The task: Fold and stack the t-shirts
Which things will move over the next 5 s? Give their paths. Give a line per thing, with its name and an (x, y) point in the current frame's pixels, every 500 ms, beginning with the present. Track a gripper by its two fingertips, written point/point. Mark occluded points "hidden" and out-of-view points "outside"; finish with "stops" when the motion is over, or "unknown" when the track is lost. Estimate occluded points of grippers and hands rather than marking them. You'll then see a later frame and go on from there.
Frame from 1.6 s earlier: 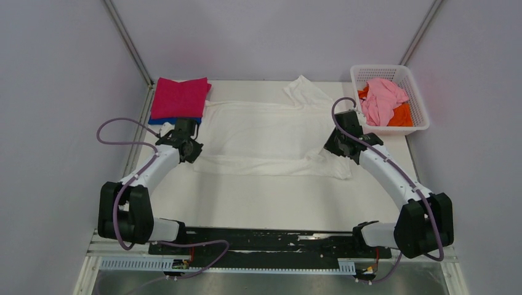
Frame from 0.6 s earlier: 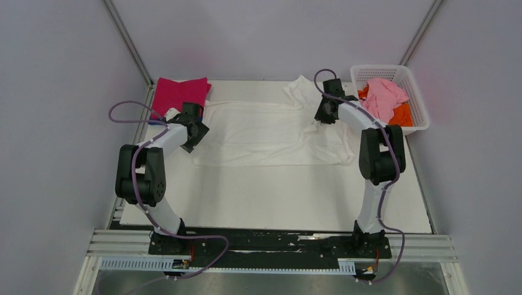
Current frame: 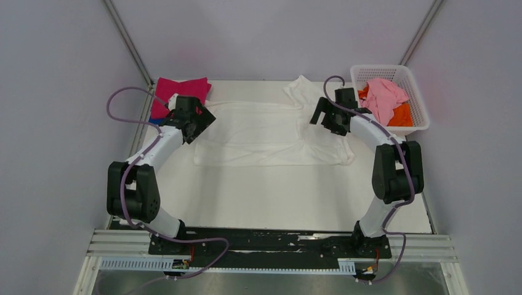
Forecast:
white t-shirt with brush-stroke print: (274, 131) (275, 134) (276, 147) (275, 165) stops
robot's left gripper: (197, 135)/(213, 120) (209, 149)/(226, 137) (206, 168)/(224, 157) (202, 190)/(220, 177) (197, 167)/(216, 154) (190, 137)/(206, 126) (191, 138)/(203, 130) (194, 139)/(200, 135) (197, 138)/(197, 138) stops
robot's right gripper: (311, 122)/(331, 131) (316, 140)/(335, 152) (319, 160)/(337, 174) (321, 176)/(340, 191) (323, 155)/(342, 168) (323, 147)/(343, 158) (323, 149)/(343, 160) (325, 149)/(345, 160) (326, 150)/(347, 161) (313, 108)/(334, 116) (294, 92)/(313, 94)

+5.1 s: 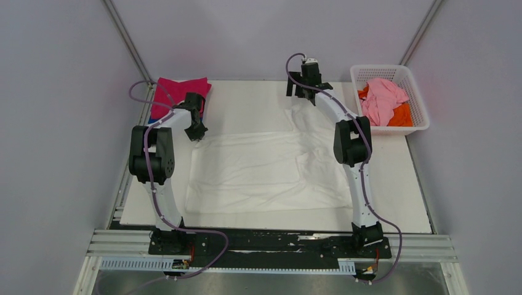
white t-shirt with brush-stroke print: (275, 167) (275, 167) (275, 167) (275, 167) (274, 169) (273, 173) (273, 181) (273, 182) (273, 183) (273, 183) (272, 174)
robot's left gripper: (199, 139)/(199, 139) (199, 140)/(199, 140) (198, 140)/(198, 140) (198, 139)/(198, 139) (200, 138)/(200, 138) (198, 145)/(198, 145) (195, 156)/(195, 156) (193, 170)/(193, 170) (177, 179)/(195, 165) (208, 171)/(226, 161) (205, 183)/(224, 172)
robot's right gripper: (292, 92)/(310, 93) (294, 101)/(311, 102) (303, 106)/(313, 106) (308, 106)/(308, 107) (308, 111)/(308, 111) (317, 121)/(318, 121) (328, 138)/(329, 138) (327, 173)/(329, 174) (315, 190)/(341, 196) (305, 179)/(326, 190) (311, 162)/(328, 178)

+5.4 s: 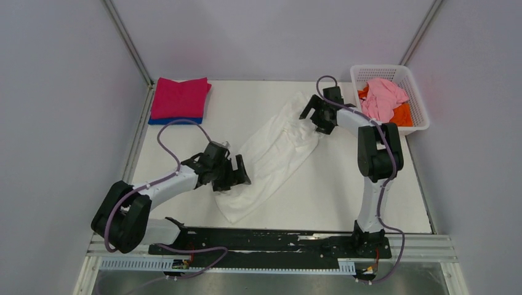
white t-shirt with brush-stroke print: (269, 157) (277, 146) (279, 144) (280, 142) (280, 142) (280, 142) (280, 142) (280, 142) (279, 143) stops
robot's left gripper: (231, 189)/(250, 183) (254, 195)/(273, 193) (244, 206)/(265, 207) (222, 191)/(244, 189) (230, 196)/(249, 196) (233, 195)/(248, 197) (233, 195)/(246, 197) (239, 196)/(242, 196) (235, 199)/(238, 199) (235, 208)/(235, 208) (238, 199)/(238, 199)
robot's right gripper: (302, 118)/(319, 130) (293, 91)/(308, 101) (293, 89)/(307, 97) (296, 89)/(314, 95) (283, 159)/(303, 164) (283, 197)/(298, 200) (280, 207)/(289, 209) (284, 209)/(284, 209) (285, 211)/(286, 211) (284, 218)/(284, 218) (285, 208)/(285, 208)

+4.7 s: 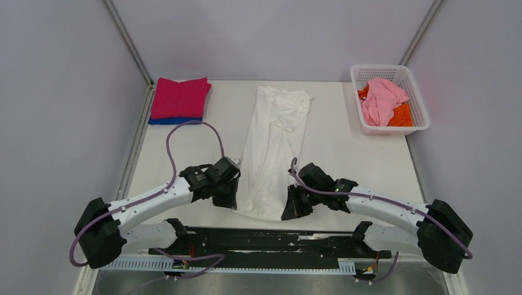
white t-shirt with brush-stroke print: (275, 153) (276, 142) (276, 135) (276, 132) stops
robot's left gripper: (236, 207)/(236, 207) (242, 188)/(242, 188) (249, 149)/(249, 149) (255, 131)/(255, 131) (246, 123)/(265, 123) (233, 138)/(253, 136) (223, 161)/(243, 157) (223, 162)/(243, 157) (231, 163)/(247, 159) (248, 160)/(249, 160) (249, 161)/(249, 161)
robot's right gripper: (282, 219)/(283, 218) (285, 196)/(286, 197) (289, 159)/(290, 159) (295, 144)/(296, 144) (293, 130)/(309, 138) (276, 140)/(294, 142) (257, 146)/(276, 144) (265, 123)/(284, 123) (279, 111)/(300, 112) (295, 150)/(314, 157) (292, 171)/(300, 175)

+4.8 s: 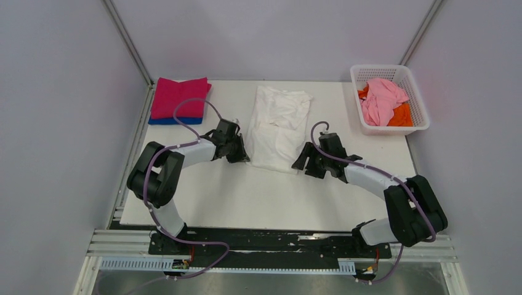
white t-shirt with brush-stroke print: (278, 130) (276, 136) (271, 146) (268, 148) (268, 144) (270, 144) (270, 143) (269, 145) (272, 153) (276, 159) (276, 159)
robot's left gripper: (249, 161)/(249, 161) (248, 162)/(248, 162) (239, 179)/(239, 179) (237, 146)/(237, 146) (242, 120)/(242, 120) (249, 119)/(250, 119) (242, 115)/(260, 111) (251, 131)/(267, 126) (251, 148)/(268, 144) (240, 148)/(260, 144) (239, 156)/(257, 152)
robot's right gripper: (293, 166)/(305, 172) (293, 173)/(294, 173) (297, 184)/(297, 184) (300, 152)/(301, 152) (304, 127)/(304, 127) (306, 124)/(307, 124) (300, 114)/(314, 124) (280, 125)/(292, 135) (282, 135)/(294, 144) (297, 131)/(313, 139) (319, 139)/(338, 150)

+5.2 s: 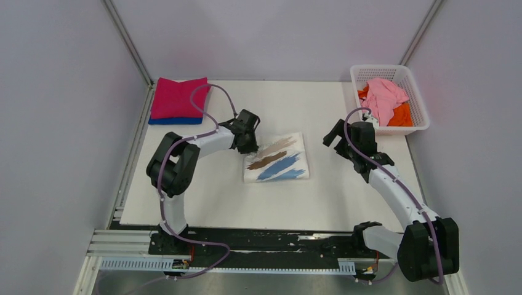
white t-shirt with brush-stroke print: (276, 159) (254, 140) (221, 113) (207, 97) (200, 90) (192, 81) (189, 86) (184, 89) (179, 91) stops
robot's left gripper: (252, 152)/(257, 151) (239, 129)/(239, 129) (202, 94)/(202, 94) (195, 80)/(195, 80) (190, 70)/(190, 70) (186, 60)/(186, 60) (178, 65)/(178, 65) (170, 73)/(170, 73) (161, 83)/(162, 84) (144, 79)/(163, 81) (179, 73)/(203, 74)
robot's right gripper: (325, 138)/(345, 150) (328, 140)/(349, 151) (327, 139)/(348, 149) (327, 141)/(348, 151) (328, 140)/(349, 150) (328, 140)/(349, 150) (329, 141)/(350, 151) (336, 145)/(358, 155) (343, 148)/(366, 158) (345, 146)/(368, 156) (338, 141)/(361, 153)

